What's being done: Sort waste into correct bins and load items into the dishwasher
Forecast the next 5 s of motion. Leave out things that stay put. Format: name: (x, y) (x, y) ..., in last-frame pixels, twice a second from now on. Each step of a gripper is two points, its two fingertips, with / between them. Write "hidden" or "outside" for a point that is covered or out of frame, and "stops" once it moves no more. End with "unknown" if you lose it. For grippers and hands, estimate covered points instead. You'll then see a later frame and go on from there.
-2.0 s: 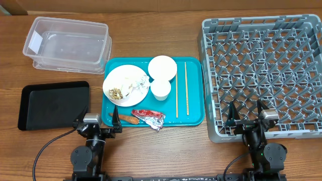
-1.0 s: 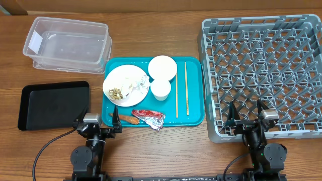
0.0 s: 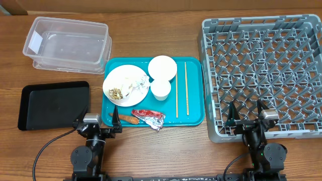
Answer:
white paper napkin: (125, 84) (125, 84) (125, 84) (125, 84) (125, 84) (125, 84) hidden (107, 41) (93, 53) hidden (91, 55)
robot's left gripper: (89, 106)/(116, 107) (87, 110)/(114, 109) (84, 101)/(112, 99) (93, 88)/(119, 84) (112, 87)/(131, 84) (118, 88)/(131, 86) (126, 87)/(126, 87) (100, 47)/(100, 47) (78, 43)/(91, 40) (123, 64)/(137, 64) (134, 79)/(147, 80)
robot's right gripper: (231, 102)/(258, 100) (236, 100)/(264, 99) (238, 90)/(267, 91) (236, 88)/(264, 90) (236, 89)/(264, 91) (236, 90)/(264, 91) (236, 90)/(264, 92) (236, 91)/(264, 93) (236, 92)/(264, 94) stops

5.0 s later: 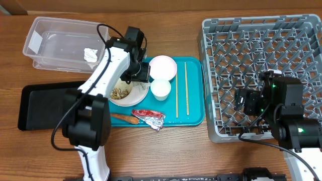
crumpled white tissue: (142, 83) (142, 83) (127, 46) (91, 55) hidden (91, 55) stops
red and silver foil wrapper: (150, 119) (150, 119) (150, 119) (150, 119) (150, 119) (150, 119) (150, 119) (152, 117) (155, 115) stops
robot's left gripper: (134, 79)/(147, 80) (141, 86)/(141, 86) (117, 47)/(117, 47) (75, 43)/(89, 39) (108, 84)/(123, 79) (121, 95)/(140, 90) (141, 115)/(155, 108) (148, 120)/(160, 112) (154, 119)/(154, 119) (153, 120)/(155, 118) (142, 120)/(156, 110)

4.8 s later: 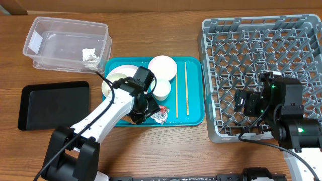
red and silver foil wrapper: (155, 114) (154, 114) (153, 113) (151, 108) (147, 102) (101, 59) (87, 48) (86, 45) stops
robot's left gripper: (146, 119)/(156, 112) (142, 119)/(156, 109) (143, 117)/(153, 109) (148, 114)/(148, 114) (139, 99)/(139, 99) (90, 58)/(90, 58) (80, 51)/(80, 51) (71, 45)/(79, 40) (109, 72)/(119, 70) (125, 85)/(134, 84) (131, 86)/(131, 86)

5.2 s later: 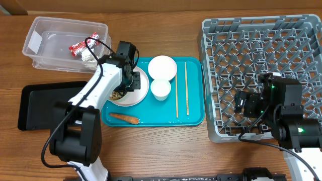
small white bowl: (116, 88) (103, 92) (93, 94) (82, 97) (87, 93) (89, 91) (93, 89) (97, 86) (101, 82) (119, 84) (126, 86)
peanut shells and rice scraps: (115, 95) (102, 97) (89, 101) (75, 105) (80, 108) (83, 109) (84, 109) (84, 108) stops
black tray: (54, 106) (54, 106) (56, 105) (58, 105) (62, 105) (65, 104) stops
robot's left gripper: (131, 88)/(131, 88) (118, 88)/(118, 88) (93, 86)/(93, 86) (85, 87)/(85, 87) (86, 83)/(86, 82) (85, 80)/(85, 80) (83, 78)/(83, 77) (85, 78)/(85, 78) (100, 73)/(100, 73) (135, 82)/(135, 82) (135, 85)/(140, 85)

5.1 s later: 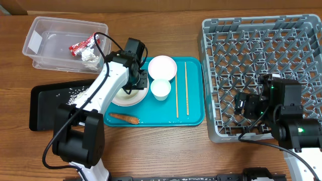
white cup: (160, 89) (160, 89) (160, 89) (163, 87) (178, 78) (195, 80) (204, 79) (207, 78) (210, 77) (248, 87) (295, 100)
robot's left gripper: (134, 86)/(141, 85) (145, 75)/(152, 75) (146, 87)/(154, 86) (153, 92)/(153, 92) (172, 76)/(172, 76) (189, 79)/(189, 79) (197, 79)/(197, 79) (198, 79)/(198, 79) (188, 83)/(192, 80) (123, 81)/(131, 78) (108, 80)/(118, 77)
robot's right gripper: (236, 99)/(264, 101) (236, 99)/(264, 101) (236, 99)/(264, 101) (236, 100)/(264, 102) (215, 77)/(234, 71) (206, 87)/(209, 76) (203, 88)/(205, 78) (203, 86)/(205, 79) (204, 83)/(211, 78) (265, 71)/(280, 77) (303, 96)/(316, 110)

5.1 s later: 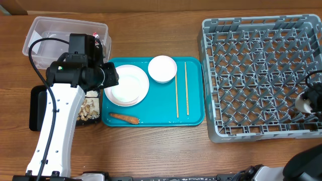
white cup: (304, 103) (296, 104) (295, 105) (295, 105) (295, 105) (295, 105) (295, 105) (295, 105) (295, 105) hidden hidden
pale pink bowl: (163, 69) (163, 69) (163, 69) (163, 69) (163, 69) (164, 69) (171, 67) (202, 39) hidden hidden (312, 52)
robot's left gripper: (108, 80)/(118, 77) (108, 80)/(118, 77) (108, 75)/(119, 72) (127, 69)/(141, 67) (117, 86)/(132, 84) stops
robot's right gripper: (303, 99)/(316, 112) (298, 94)/(317, 115) (290, 86)/(303, 104) (233, 68)/(250, 72) (177, 58)/(197, 52) (174, 70)/(187, 68) (182, 73)/(182, 73) (220, 32)/(220, 32) outside outside (313, 55)/(314, 55)

